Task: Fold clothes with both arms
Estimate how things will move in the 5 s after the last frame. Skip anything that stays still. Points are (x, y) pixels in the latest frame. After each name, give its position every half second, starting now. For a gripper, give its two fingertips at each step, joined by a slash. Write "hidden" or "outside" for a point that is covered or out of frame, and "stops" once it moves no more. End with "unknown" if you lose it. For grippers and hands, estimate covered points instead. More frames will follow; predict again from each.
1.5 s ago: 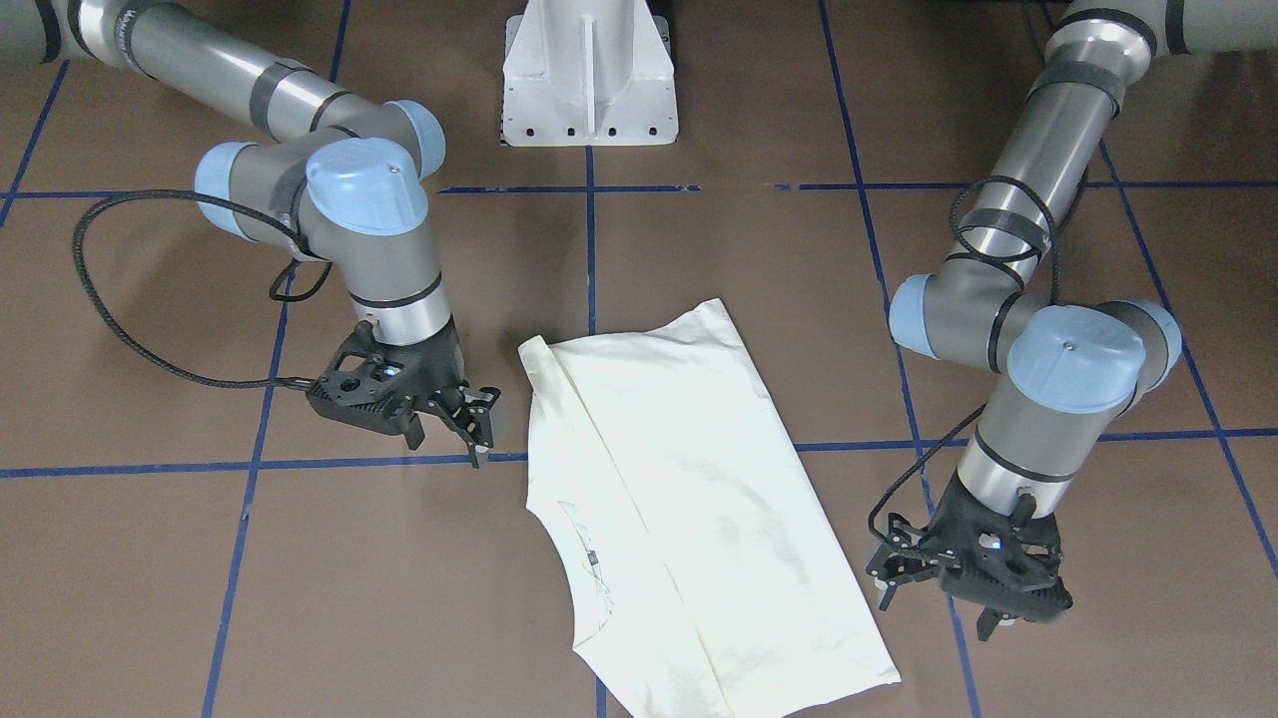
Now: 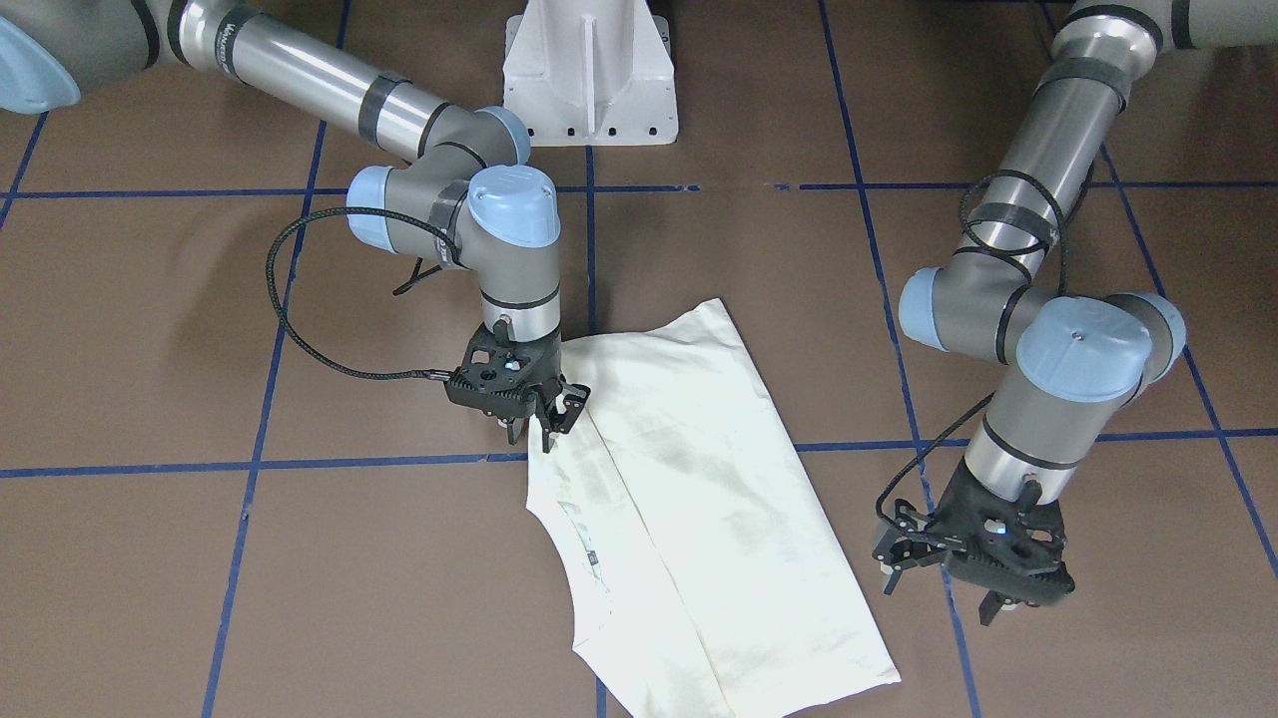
white T-shirt: (691, 519) (691, 519) (691, 519) (684, 514) (657, 495) (637, 475) (617, 456) (605, 445) stops
robot's left gripper: (978, 622)/(889, 592) (982, 619)/(893, 589) (982, 618)/(894, 588) (981, 618)/(893, 588) (977, 617)/(888, 587) (968, 614)/(881, 584) (948, 605)/(862, 576) (945, 604)/(860, 574) (935, 599)/(851, 570) (929, 589)/(845, 561) (930, 588)/(847, 560)
robot's right gripper: (548, 447)/(516, 440) (545, 443)/(519, 437) (532, 440)/(532, 440) (538, 428)/(538, 428) (521, 364)/(521, 364) (488, 316)/(486, 316) (514, 294)/(475, 298) (548, 251)/(484, 267) (551, 241)/(489, 257) (534, 246)/(492, 258) (524, 250)/(503, 257)

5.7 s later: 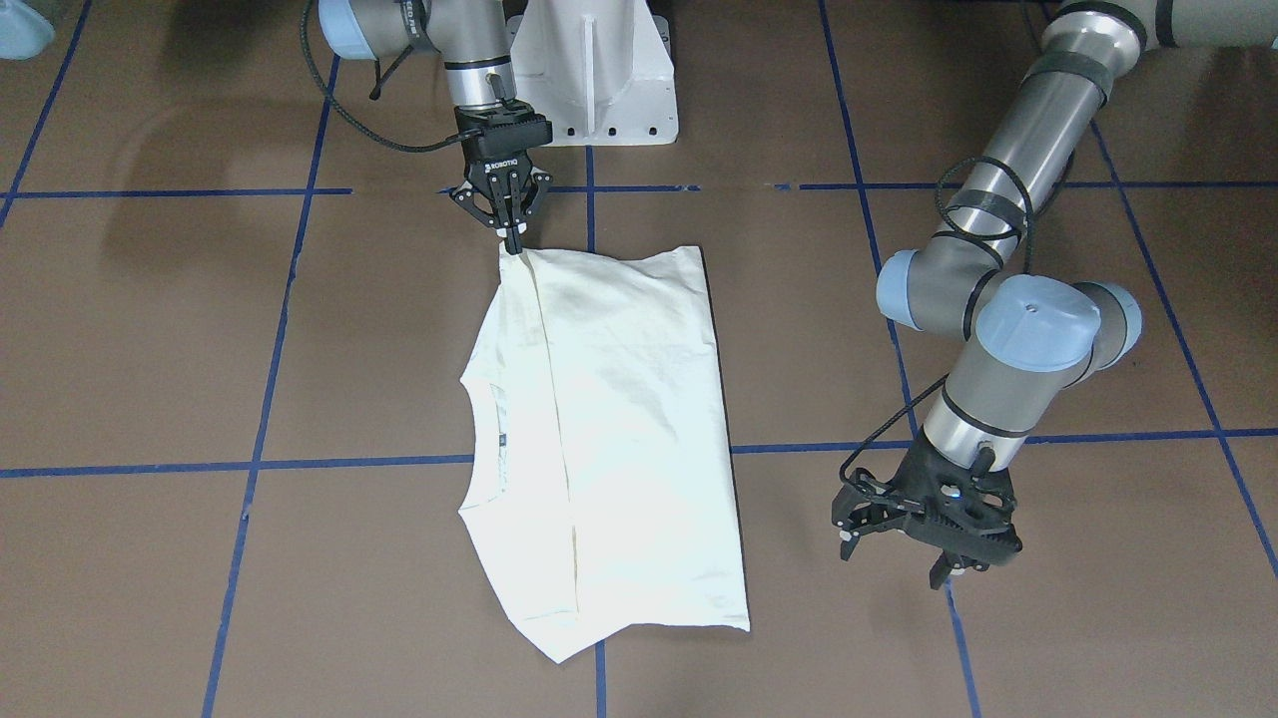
white T-shirt: (605, 445) (583, 427) stops
robot's right gripper: (510, 255)/(509, 255) (443, 245)/(442, 245) (446, 236)/(428, 237) (482, 257)/(413, 263) (489, 332)/(417, 338) (496, 357)/(426, 363) (482, 363)/(412, 369) (411, 396)/(335, 403) (372, 415)/(289, 424) (449, 435)/(365, 442) (539, 492)/(457, 488)

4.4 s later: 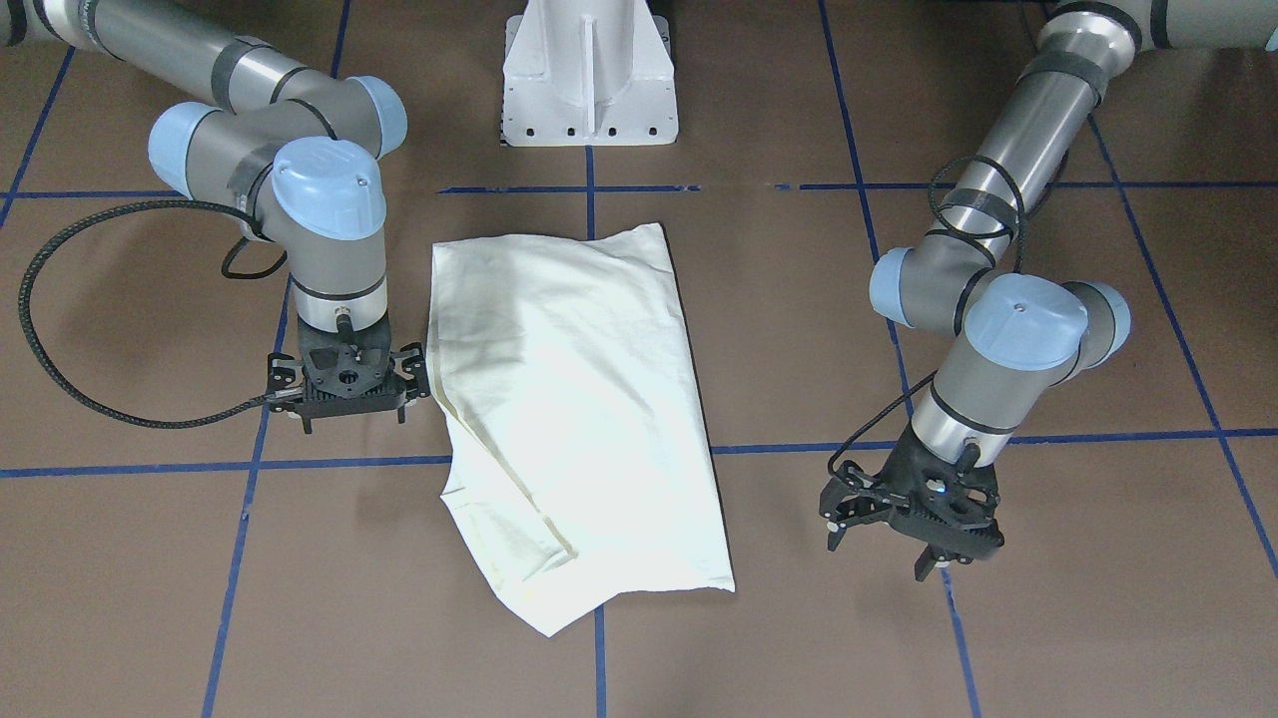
robot's left gripper: (912, 578)/(832, 549) (911, 576)/(830, 547) (911, 568)/(833, 541) (914, 566)/(836, 540) (918, 559)/(840, 532) (916, 558)/(838, 530) (912, 557)/(834, 529) (889, 541)/(812, 512) (790, 431)/(723, 403) (727, 298)/(669, 275) (686, 240)/(651, 236)
robot's right gripper: (423, 423)/(339, 432) (522, 480)/(439, 479) (566, 519)/(488, 507) (568, 527)/(495, 516) (548, 525)/(475, 514) (498, 546)/(423, 535) (387, 604)/(301, 598) (414, 584)/(322, 587) (423, 465)/(341, 466) (421, 312)/(357, 311) (411, 262)/(359, 261)

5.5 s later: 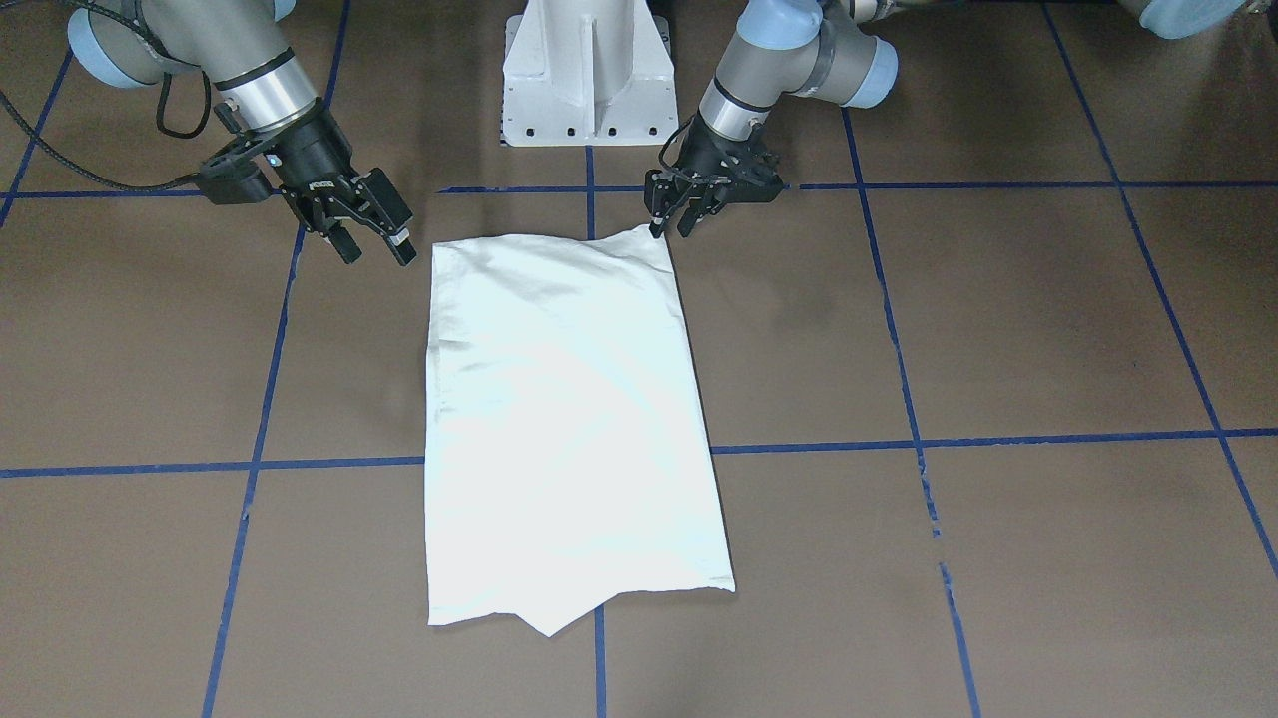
robot's left gripper: (680, 237)/(654, 237) (670, 233)/(644, 234) (663, 241)/(639, 243) (651, 241)/(643, 242) (640, 237)/(639, 237) stops
robot's right gripper: (409, 263)/(359, 262) (410, 264)/(359, 262) (411, 264)/(360, 263) (414, 264)/(363, 263) (453, 255)/(414, 246) (490, 237)/(457, 220) (517, 248)/(487, 226) (516, 256)/(484, 232) (519, 263)/(489, 240) (519, 270)/(493, 248) (514, 270)/(502, 260)

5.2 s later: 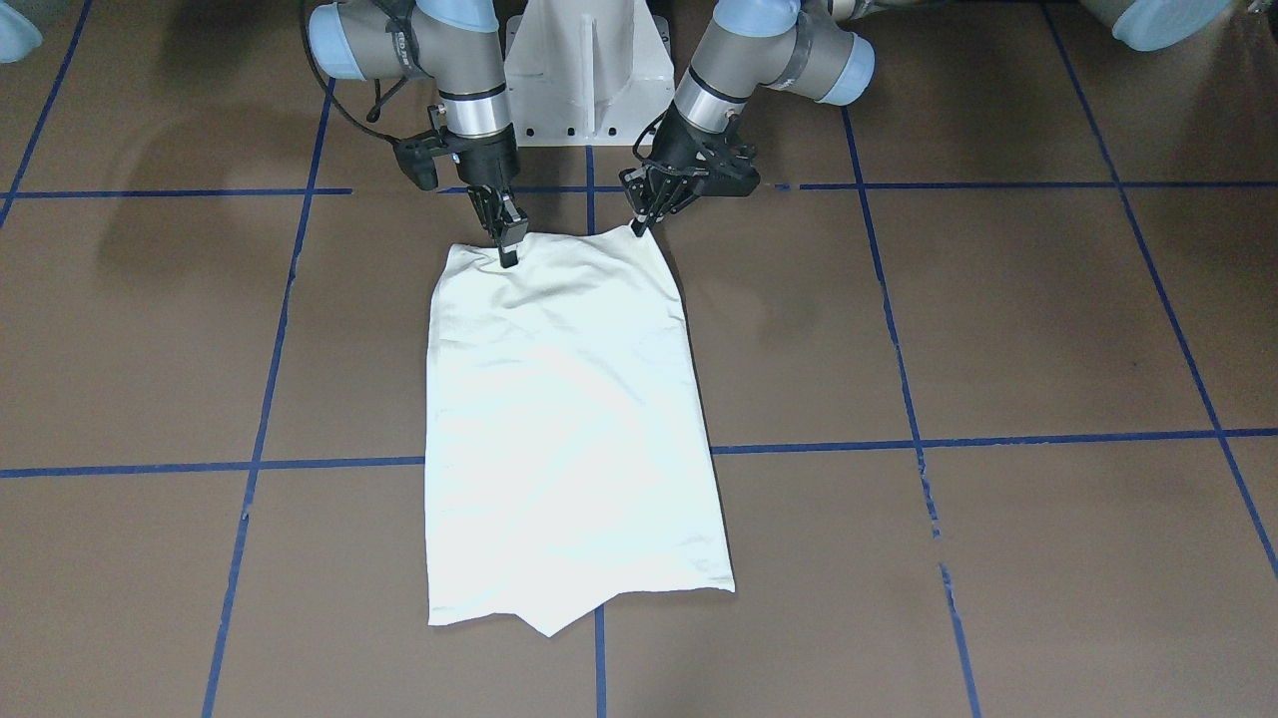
white T-shirt: (569, 425) (567, 351) (564, 277) (562, 270) (561, 318) (560, 331) stops
robot's left gripper: (638, 236)/(636, 236) (635, 208)/(634, 208) (660, 94)/(658, 94) (651, 125)/(649, 125) (654, 239)/(652, 239) (652, 352)/(650, 352) (662, 382)/(660, 382) (676, 376)/(636, 375) (717, 369)/(643, 352) stops
robot's right gripper: (511, 267)/(507, 263) (512, 233)/(511, 232) (500, 103)/(499, 103) (493, 144)/(492, 143) (494, 252)/(493, 251) (485, 320)/(484, 319) (480, 345)/(479, 344) (501, 352)/(475, 336) (539, 320)/(478, 303) (548, 332)/(482, 323) (530, 380)/(462, 369)

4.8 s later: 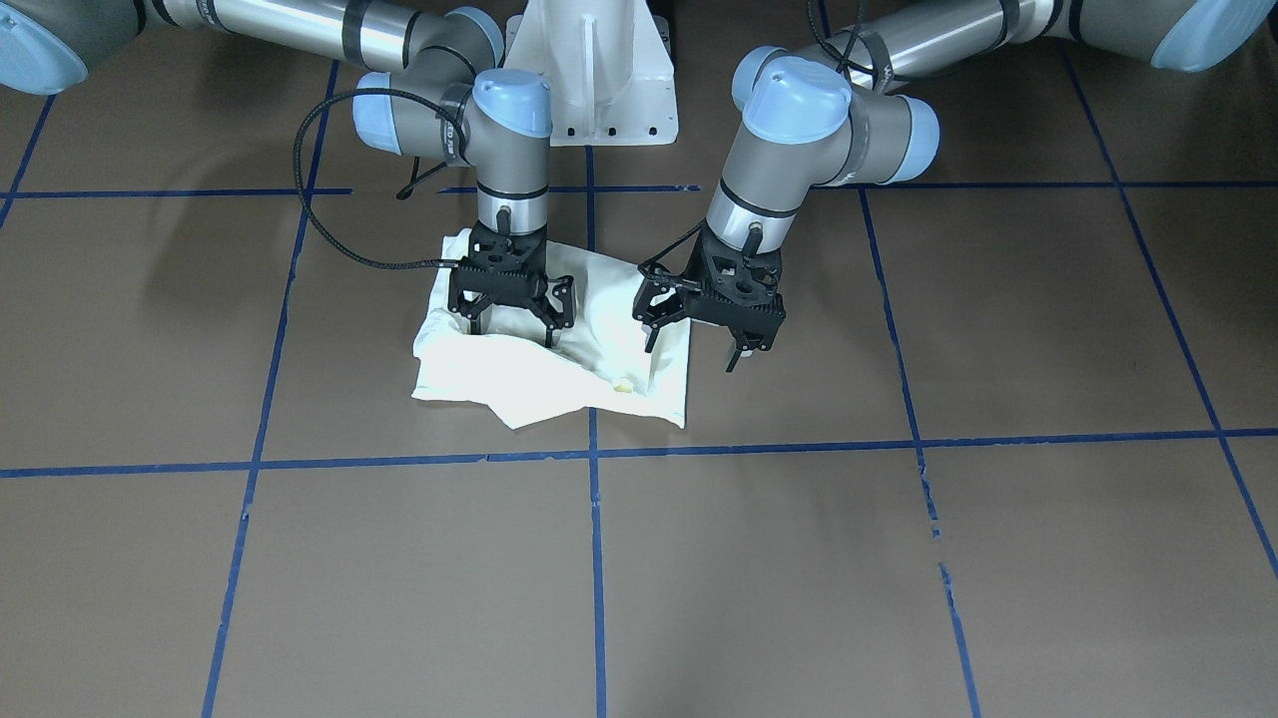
robot's left gripper: (723, 369)/(650, 351) (723, 369)/(649, 350) (717, 364)/(649, 335) (696, 337)/(649, 282) (690, 339)/(665, 278) (687, 314)/(673, 251) (668, 301)/(658, 237) (663, 299)/(654, 240) (658, 294)/(651, 247) (656, 277)/(654, 266) (661, 272)/(661, 270)
robot's right gripper: (546, 349)/(479, 341) (486, 433)/(414, 418) (462, 468)/(386, 455) (460, 466)/(384, 455) (459, 465)/(382, 454) (455, 466)/(378, 454) (450, 465)/(374, 453) (447, 463)/(370, 452) stops

